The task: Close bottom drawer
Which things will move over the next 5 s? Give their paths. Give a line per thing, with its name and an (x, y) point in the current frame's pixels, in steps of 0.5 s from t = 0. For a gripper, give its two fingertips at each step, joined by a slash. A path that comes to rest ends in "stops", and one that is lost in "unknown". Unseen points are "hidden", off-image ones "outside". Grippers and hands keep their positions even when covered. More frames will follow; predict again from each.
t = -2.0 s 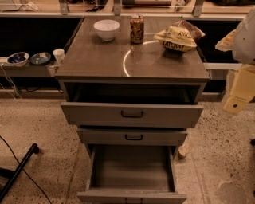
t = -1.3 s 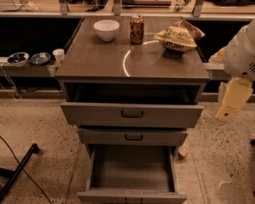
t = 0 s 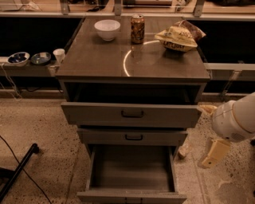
robot gripper with yellow fingers: (197, 107)/(200, 166) (203, 121)/(202, 176) (206, 127)/(206, 183) (202, 139)/(200, 190) (193, 157)/(198, 202) (190, 157)/(196, 202) (188, 160)/(193, 202) (182, 164)/(190, 202) (177, 169)/(186, 202) (166, 186)/(175, 202) (159, 202)/(162, 202)

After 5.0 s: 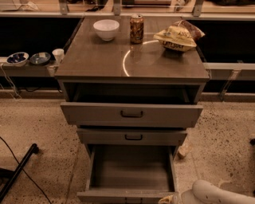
gray drawer with black handle: (132, 175) (132, 175) (132, 175) (132, 175) (132, 175) (132, 175) (132, 175) (132, 171) (132, 167) (132, 161) (132, 155)
robot gripper with yellow fingers: (159, 202)/(162, 202) (165, 202)/(166, 202) (164, 202)/(165, 202) (159, 202)/(159, 202) (157, 202)/(157, 202) (155, 202)/(155, 202) (153, 202)/(154, 202) (152, 197)/(152, 200) (150, 190)/(149, 193) (148, 182)/(147, 184) (148, 173)/(147, 176)

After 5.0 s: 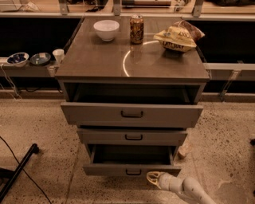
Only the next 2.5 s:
gray drawer with black handle: (132, 155) (132, 154) (132, 151) (132, 148) (132, 145) (132, 145)
robot gripper with yellow fingers: (148, 173)/(147, 176) (148, 172)/(147, 175) (148, 167)/(147, 170) (146, 162)/(145, 165) (145, 159)/(144, 161) (145, 157)/(144, 160)

